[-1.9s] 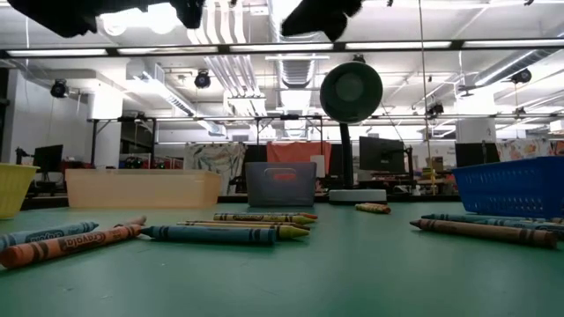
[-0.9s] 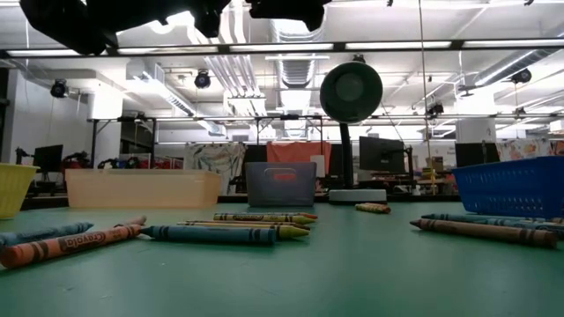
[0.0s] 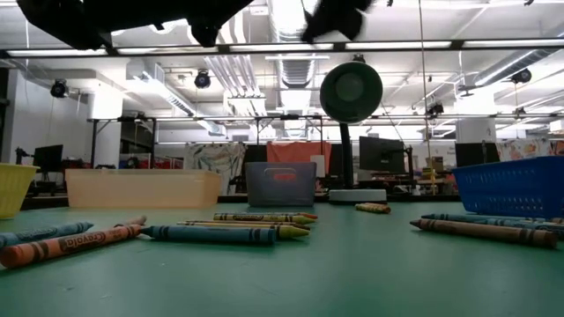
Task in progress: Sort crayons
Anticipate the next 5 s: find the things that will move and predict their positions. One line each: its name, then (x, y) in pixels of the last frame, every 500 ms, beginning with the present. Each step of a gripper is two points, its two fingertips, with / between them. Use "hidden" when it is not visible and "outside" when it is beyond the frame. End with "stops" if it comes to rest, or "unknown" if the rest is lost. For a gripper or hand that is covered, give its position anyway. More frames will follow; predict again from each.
dark crayon: (305, 15) (427, 92) hidden hidden hidden hidden hidden hidden hidden hidden hidden
robot's left gripper: outside (256, 3)/outside (257, 10)/outside (256, 22)/(255, 11) (230, 18)/(231, 9) (228, 20)/(229, 11) (229, 21)/(229, 12) (231, 25)/(231, 16) stops
robot's right gripper: (303, 41)/(303, 41) (540, 136)/(540, 136) (557, 160)/(554, 159) (397, 95)/(401, 97) (355, 131)/(359, 132) (356, 179)/(360, 178) (356, 188)/(362, 186) (346, 189)/(355, 187) (348, 192)/(358, 188) (353, 200)/(362, 197) (353, 207)/(362, 204)

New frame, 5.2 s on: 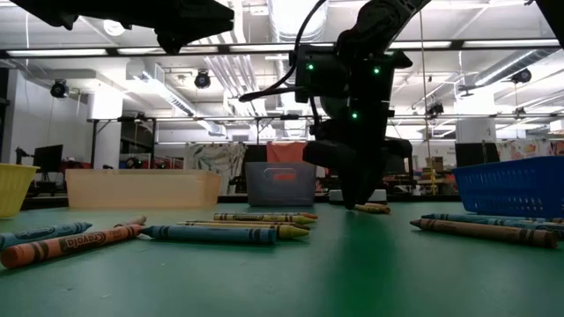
yellow crayon: (371, 208) (369, 208) (368, 208) (367, 208) (360, 208) (339, 188) (299, 96) (277, 4) (285, 2) (268, 21) (214, 70)
robot's left gripper: (231, 25)/(231, 16) (231, 25)/(231, 16) (230, 25)/(231, 17) (230, 25)/(231, 17) (230, 26)/(231, 17) (230, 26)/(231, 17) (232, 48)/(229, 37) (247, 2)/outside (277, 2)/outside outside (219, 87)/(219, 86)
robot's right gripper: (350, 207)/(360, 204) (340, 196)/(349, 193) (352, 200)/(362, 196) (348, 210)/(357, 207) (338, 215)/(343, 214) (328, 208)/(329, 208) (278, 85)/(278, 85) outside outside outside outside

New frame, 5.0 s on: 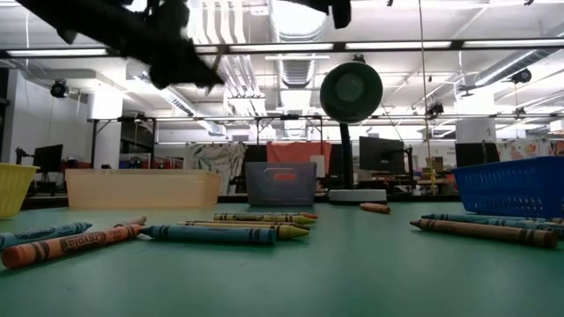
yellow crayon: (214, 70) (176, 142) hidden hidden hidden hidden hidden hidden hidden hidden hidden
orange crayon: (375, 208) (375, 208) (375, 208) (375, 208) (375, 208) (375, 208) (375, 208) (374, 208) (369, 209) (382, 175) (394, 142)
robot's left gripper: (219, 87)/(219, 86) (160, 152)/(160, 152) (152, 180)/(153, 180) (154, 169)/(156, 170) (194, 111)/(195, 110) (211, 55)/(212, 54) (215, 64)/(216, 62) stops
robot's right gripper: outside outside/(273, 6) (269, 5)/(276, 16) (276, 23)/(283, 36) (305, 64)/(313, 73) (342, 135)/(349, 138) (377, 190)/(387, 188) (380, 214)/(390, 211) (379, 216)/(383, 215) (363, 195)/(363, 195) (399, 141)/(399, 141)

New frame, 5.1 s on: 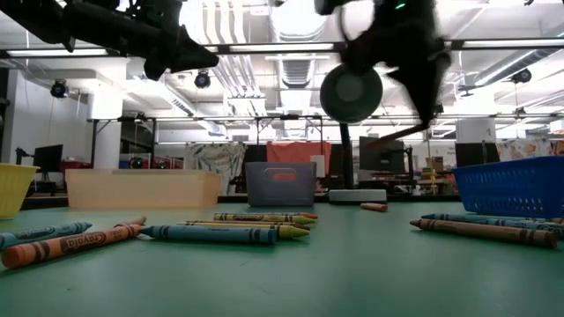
orange crayon: (397, 136) (479, 151) (529, 160) hidden hidden hidden hidden hidden hidden hidden hidden
brown crayon: (130, 224) (130, 224) (130, 224) (130, 224) (130, 224) (130, 224) (130, 224) (130, 224) (151, 224) (167, 203) (216, 50)
orange crayon: (74, 244) (74, 244) (74, 244) (74, 244) (74, 244) (74, 244) (74, 244) (74, 244) (112, 242) (137, 241) (137, 241)
blue crayon: (209, 234) (209, 234) (209, 234) (209, 234) (209, 234) (209, 234) (209, 234) (209, 234) (247, 235) (273, 236) (273, 236)
yellow crayon: (250, 230) (250, 230) (250, 230) (250, 230) (250, 230) (250, 230) (250, 230) (250, 230) (263, 230) (275, 230) (275, 231)
brown crayon: (245, 225) (245, 225) (245, 225) (245, 225) (245, 225) (245, 225) (245, 225) (245, 225) (255, 224) (267, 221) (270, 220)
robot's left gripper: (215, 62)/(216, 60) (215, 65)/(216, 63) (216, 67)/(217, 65) (220, 77)/(221, 76) (224, 69)/(225, 67) (201, 80)/(199, 77) (161, 162)/(133, 161) (155, 217)/(125, 224) (141, 225)/(131, 227) (132, 213)/(132, 213) (209, 62)/(209, 62)
robot's right gripper: (428, 127)/(428, 127) (521, 102)/(521, 102) outside (558, 164)/outside (447, 81)/(455, 90) (402, 54)/(401, 60) (382, 50)/(382, 54) (383, 67)/(383, 71) (383, 77)/(383, 80) (365, 71)/(365, 74) (290, 35)/(290, 39)

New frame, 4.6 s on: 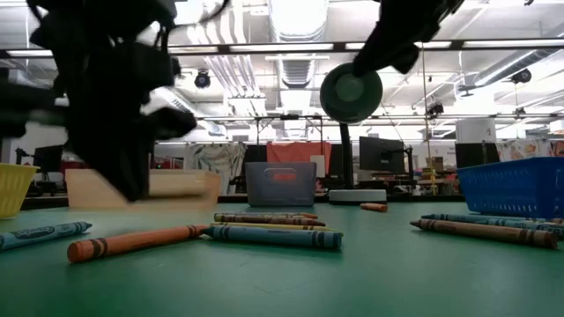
brown crayon: (167, 195) (228, 14) hidden hidden hidden (256, 75) hidden hidden hidden hidden hidden
robot's left gripper: (140, 195)/(140, 195) (217, 31)/(217, 31) (220, 10)/(220, 10) (222, 12)/(222, 12) (221, 21)/(221, 17) (202, 2)/outside outside (190, 0)/outside (193, 25)/(191, 14) (198, 41)/(197, 29) (226, 61)/(227, 59)
robot's right gripper: (354, 69)/(354, 72) (275, 26)/(276, 30) outside outside outside (247, 69)/(247, 69) (260, 145)/(261, 145) (257, 142)/(260, 141) (273, 90)/(276, 91) (328, 40)/(329, 42) (379, 8)/(377, 11)

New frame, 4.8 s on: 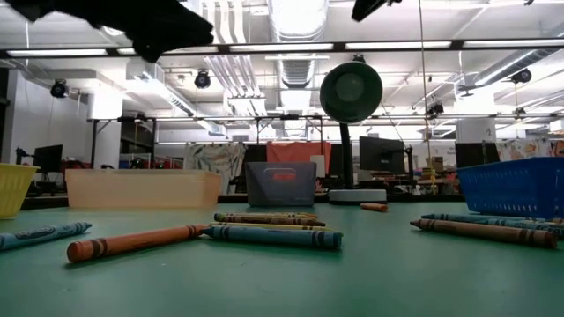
robot's left gripper: (213, 41)/(213, 33) (244, 96)/(244, 96) (239, 154)/(239, 154) (245, 158)/(245, 158) (246, 160)/(246, 160) (254, 150)/(254, 150) (255, 99)/(255, 99) (234, 11)/(234, 11) outside (214, 8)/(214, 8) (214, 7)/(214, 7)
robot's right gripper: (357, 16)/(356, 20) (383, 11)/(381, 14) (386, 20)/(385, 23) (383, 21)/(381, 23) (380, 20)/(379, 23) (380, 25)/(379, 28) (369, 31)/(369, 33) (357, 61)/(360, 63) (355, 118)/(358, 119) (366, 169)/(367, 169) (367, 197)/(370, 196)

